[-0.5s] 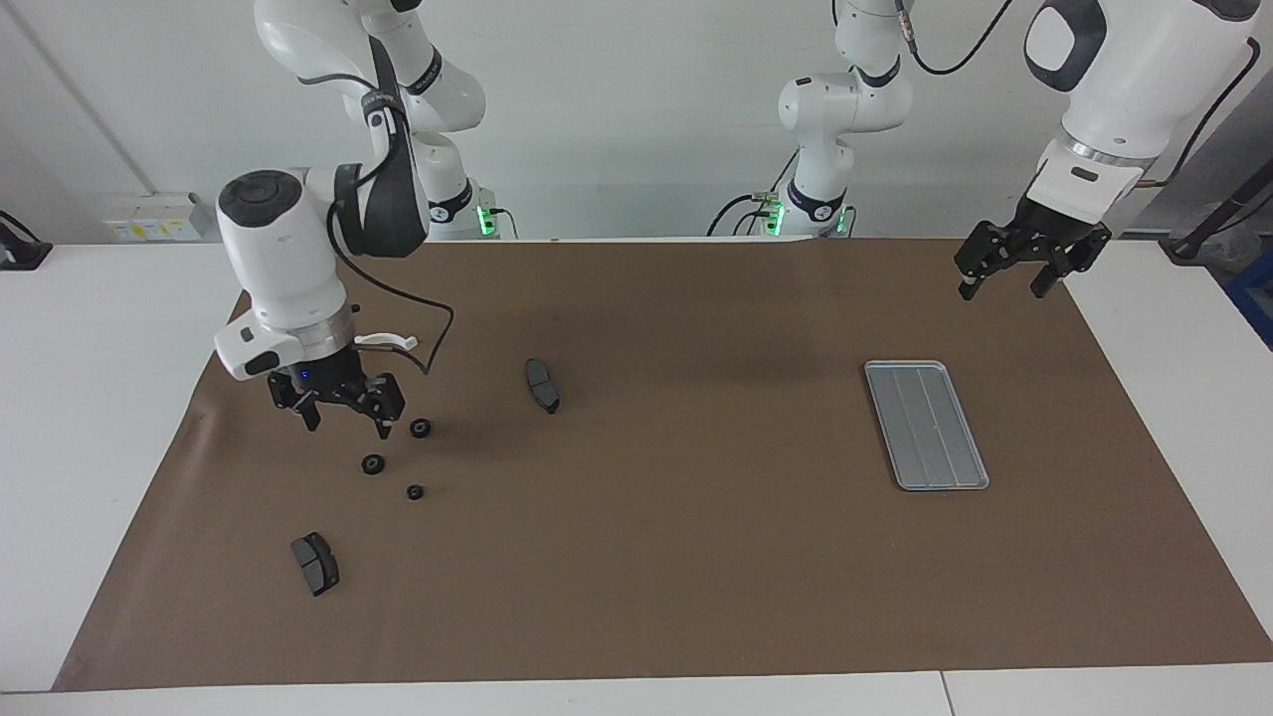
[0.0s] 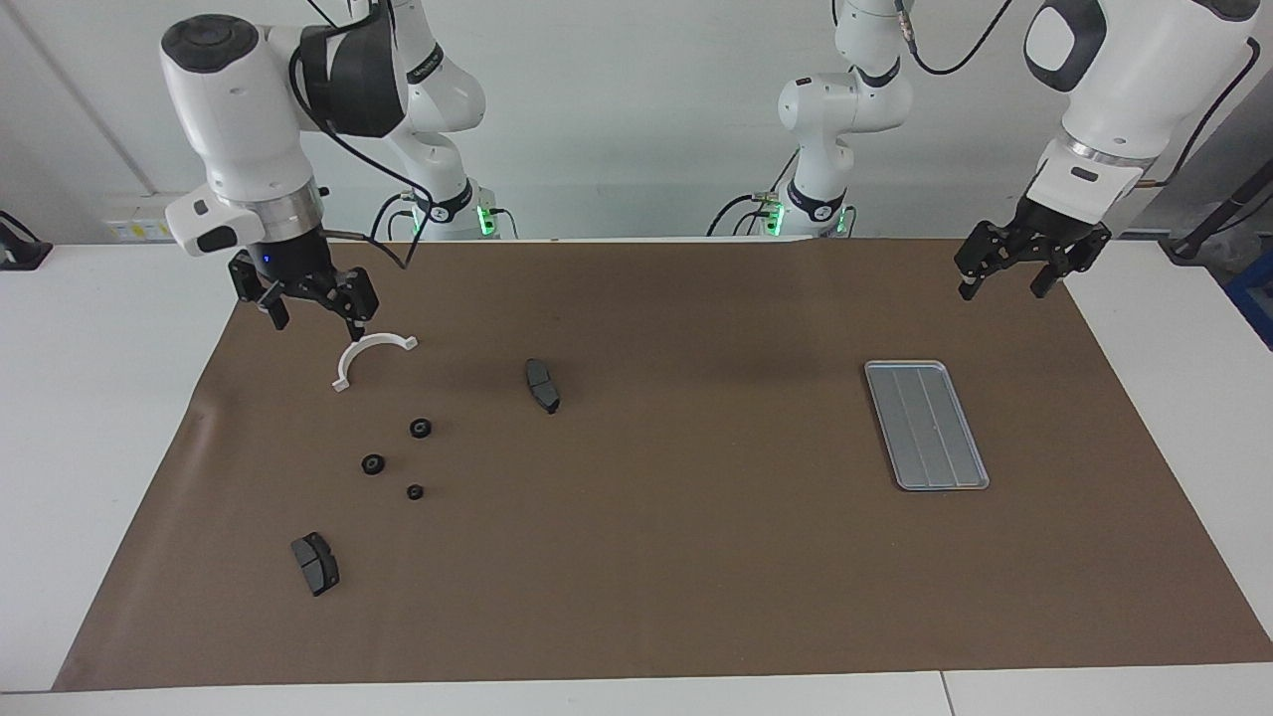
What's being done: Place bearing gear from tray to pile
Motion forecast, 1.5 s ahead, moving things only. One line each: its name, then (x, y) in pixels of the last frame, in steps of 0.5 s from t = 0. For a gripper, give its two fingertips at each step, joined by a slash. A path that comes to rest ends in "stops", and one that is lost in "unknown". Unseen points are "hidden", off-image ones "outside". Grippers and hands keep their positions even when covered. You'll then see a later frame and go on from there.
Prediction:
robot's right gripper: (285, 326)/(355, 338) (250, 262)/(320, 273) (238, 252)/(310, 259) (250, 255)/(321, 261)

